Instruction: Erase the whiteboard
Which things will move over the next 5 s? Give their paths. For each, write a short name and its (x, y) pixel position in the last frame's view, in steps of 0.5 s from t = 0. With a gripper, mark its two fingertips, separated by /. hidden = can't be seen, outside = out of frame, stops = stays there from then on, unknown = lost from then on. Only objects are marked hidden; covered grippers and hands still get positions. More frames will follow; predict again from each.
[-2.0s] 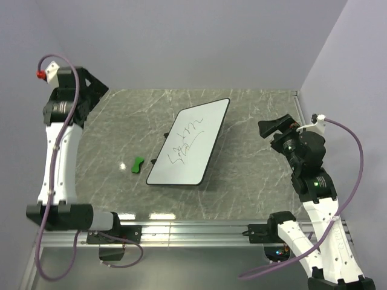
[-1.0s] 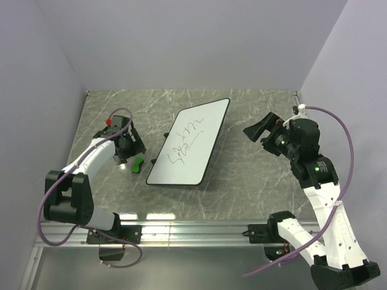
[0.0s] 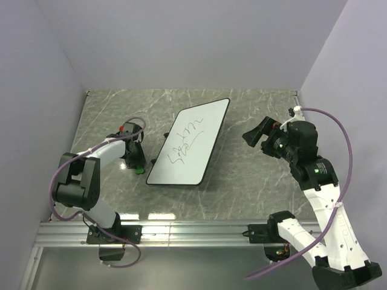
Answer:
green eraser: (139, 166) (140, 147) (167, 119) (190, 117) (195, 119) (180, 124) (193, 118) (201, 118) (197, 125) (199, 132) (187, 138)
robot's left gripper: (137, 167)/(143, 165) (138, 160)/(139, 160) (164, 108)/(164, 108) (193, 118)/(194, 118) (198, 119)/(198, 119) (175, 128)/(176, 127) (191, 119)/(191, 119) (203, 117)/(203, 117) (185, 122)/(185, 121) (205, 133)/(206, 133) (185, 139)/(185, 139)
robot's right gripper: (244, 134)/(261, 142) (229, 126)/(244, 133) (212, 125)/(224, 130) (209, 125)/(214, 127) (207, 123)/(207, 123) (208, 123)/(208, 124) (208, 124)/(208, 124) (209, 125)/(210, 126) (210, 126)/(211, 127) (210, 127)/(211, 128) (211, 129)/(213, 130)

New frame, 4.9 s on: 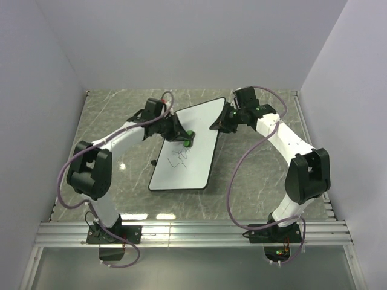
green eraser: (189, 139) (175, 135) (178, 134) (184, 154) (182, 156) (172, 151) (188, 143) (183, 149) (179, 155) (183, 168) (178, 174)
robot's left gripper: (190, 140)/(191, 139) (176, 136)/(176, 135) (181, 135)/(181, 135) (190, 151)/(190, 151) (186, 162)/(186, 162) (165, 149)/(165, 149) (189, 143)/(189, 143) (193, 154)/(193, 154) (176, 149)/(177, 148) (185, 163)/(186, 163) (183, 177)/(183, 177)

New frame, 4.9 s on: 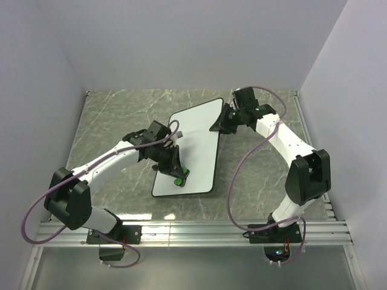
green eraser: (181, 177) (168, 165) (164, 161) (170, 162) (175, 164) (172, 155) (142, 135) (137, 146) (136, 150) stops
robot's left gripper: (183, 177)/(183, 177) (166, 166)/(167, 166) (168, 158)/(168, 158) (199, 156)/(199, 156) (181, 166)/(181, 166) (173, 154)/(174, 154) (141, 135)/(142, 135) (122, 152)/(135, 146) (116, 143)/(134, 134) (151, 122)/(170, 117) (158, 114)/(177, 111)
robot's right gripper: (211, 130)/(213, 131) (212, 131)/(214, 133) (213, 131)/(215, 133) (213, 132)/(215, 133) (213, 131)/(215, 133) (213, 131)/(215, 132) (211, 132)/(218, 136) (214, 134)/(229, 140) (218, 122)/(234, 128) (229, 124)/(245, 128) (237, 134)/(253, 138)

